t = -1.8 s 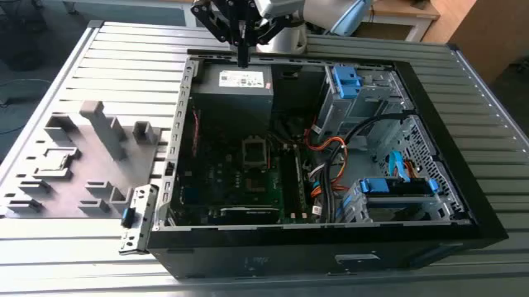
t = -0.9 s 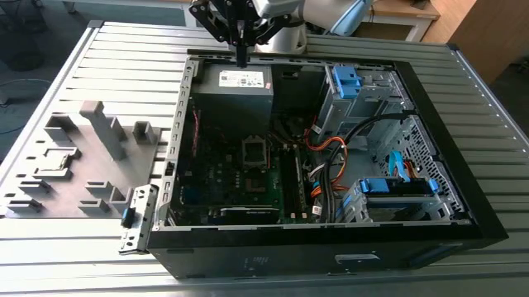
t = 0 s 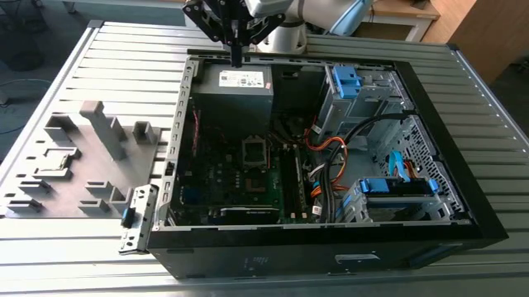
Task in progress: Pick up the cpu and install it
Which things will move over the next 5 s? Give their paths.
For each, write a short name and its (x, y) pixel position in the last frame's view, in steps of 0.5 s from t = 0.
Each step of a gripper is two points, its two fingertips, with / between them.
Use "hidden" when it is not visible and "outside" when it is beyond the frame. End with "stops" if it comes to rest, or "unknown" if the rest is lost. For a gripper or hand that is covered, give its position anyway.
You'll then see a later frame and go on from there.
gripper: (239, 63)/(239, 63) (235, 63)/(234, 63) (229, 63)/(228, 63) (222, 63)/(222, 63) (216, 62)/(215, 62) (213, 62)/(213, 62) (213, 62)/(212, 62) (212, 62)/(212, 62) (207, 62)/(207, 62) (201, 62)/(200, 62) (195, 62)/(195, 62)

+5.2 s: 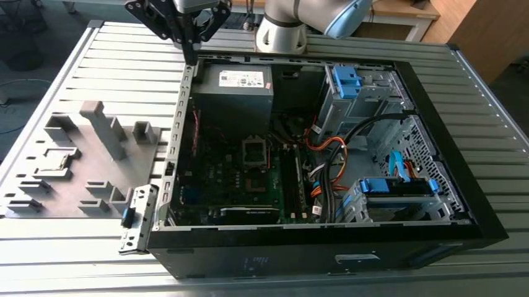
gripper: (194, 61)/(194, 61) (194, 61)/(193, 61) (193, 61)/(192, 61) (190, 61)/(190, 61) (187, 61)/(187, 61) (186, 61)/(185, 61) (185, 61)/(185, 61) (185, 61)/(185, 61) (184, 62)/(183, 62) (180, 63)/(179, 63) (172, 64)/(172, 64)

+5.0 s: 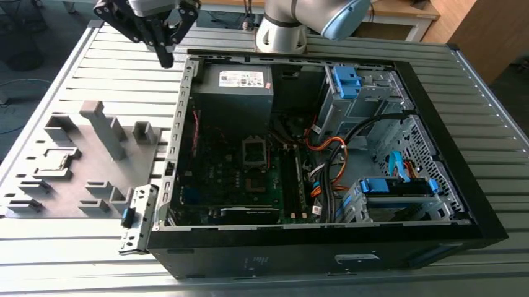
gripper: (172, 64)/(172, 64) (164, 65)/(163, 65) (156, 67)/(156, 67) (151, 70)/(151, 70) (146, 71)/(145, 71) (142, 72)/(141, 72) (140, 72)/(140, 72) (140, 72)/(140, 72) stops

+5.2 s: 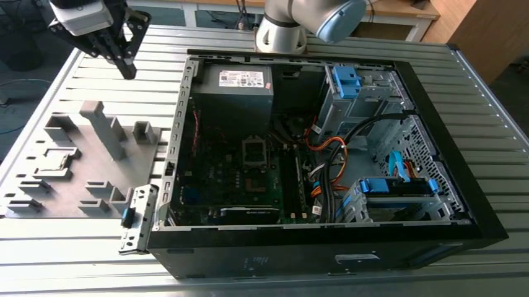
gripper: (134, 75)/(134, 75) (128, 76)/(127, 76) (125, 77)/(125, 77) (123, 77)/(122, 77) (116, 79)/(116, 79) (111, 80)/(111, 80) (110, 80)/(110, 80) (110, 80)/(109, 80) (99, 81)/(99, 81) (87, 81)/(87, 81) (76, 81)/(75, 81)

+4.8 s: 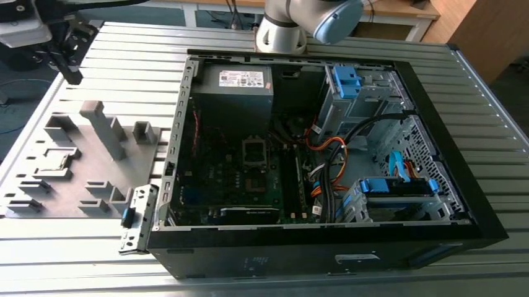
gripper: (80, 81)/(80, 81) (69, 81)/(68, 81) (59, 82)/(59, 82) (52, 84)/(52, 84) (51, 87)/(51, 87) (50, 90)/(50, 90) (48, 93)/(47, 93) (45, 96)/(45, 96) (42, 100)/(42, 100) (40, 104)/(39, 104) (38, 107)/(38, 107)

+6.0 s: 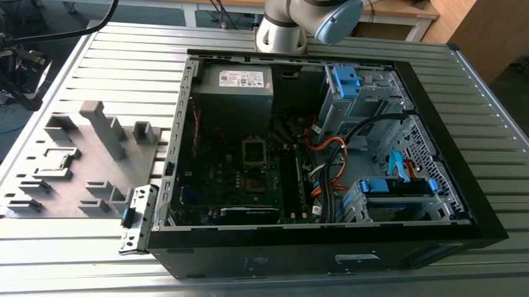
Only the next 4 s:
gripper: (37, 107)/(37, 107) (37, 108)/(37, 108) (37, 110)/(36, 110) (37, 114)/(37, 114) (38, 118)/(37, 118) (38, 122)/(37, 122) (37, 126)/(36, 126) (36, 130)/(36, 130) (36, 133)/(36, 133)

